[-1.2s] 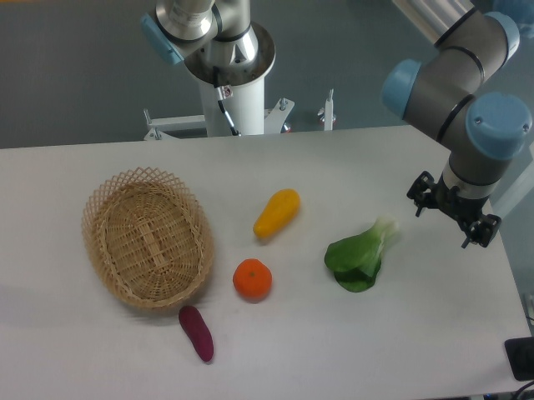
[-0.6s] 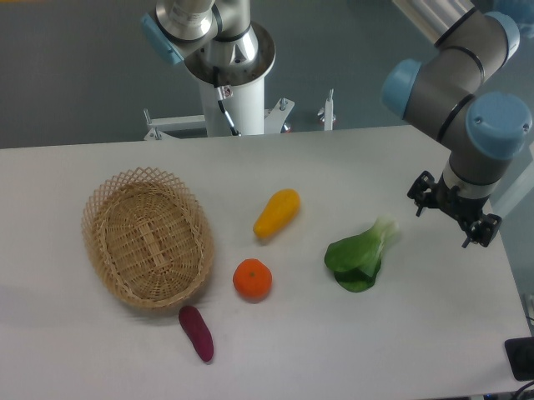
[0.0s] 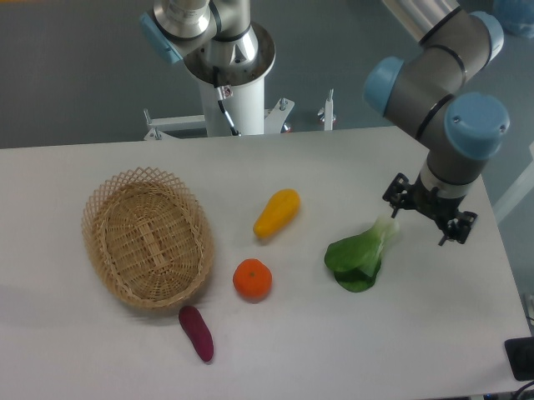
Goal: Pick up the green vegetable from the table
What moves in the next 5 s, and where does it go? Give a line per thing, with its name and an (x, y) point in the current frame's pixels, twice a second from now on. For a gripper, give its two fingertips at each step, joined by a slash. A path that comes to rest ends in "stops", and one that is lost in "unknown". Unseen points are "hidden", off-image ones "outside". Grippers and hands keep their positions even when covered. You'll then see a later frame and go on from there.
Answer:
green bok choy: (360, 255) (360, 255) (360, 255) (360, 255) (360, 255) (360, 255) (360, 255) (356, 256) (362, 258) (388, 265) (409, 281)
gripper: (441, 240)/(398, 215) (422, 237)/(381, 213) (406, 239)/(367, 214) (395, 239)/(357, 214) (411, 246)/(372, 221) (390, 244)/(354, 219) (393, 249)/(357, 224) (383, 249)/(349, 225) (377, 240)/(370, 236) (406, 243)/(396, 238) (429, 265)/(418, 259)

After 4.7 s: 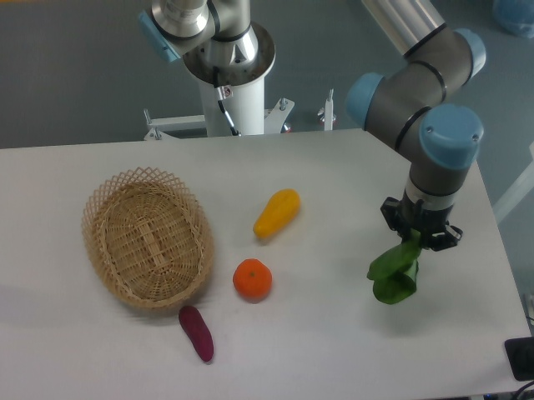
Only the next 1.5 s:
green bok choy: (398, 268) (414, 286) (427, 294) (435, 296)
gripper: (419, 247)/(409, 242) (433, 267)/(422, 261) (448, 274)/(437, 268) (460, 275)/(448, 268)

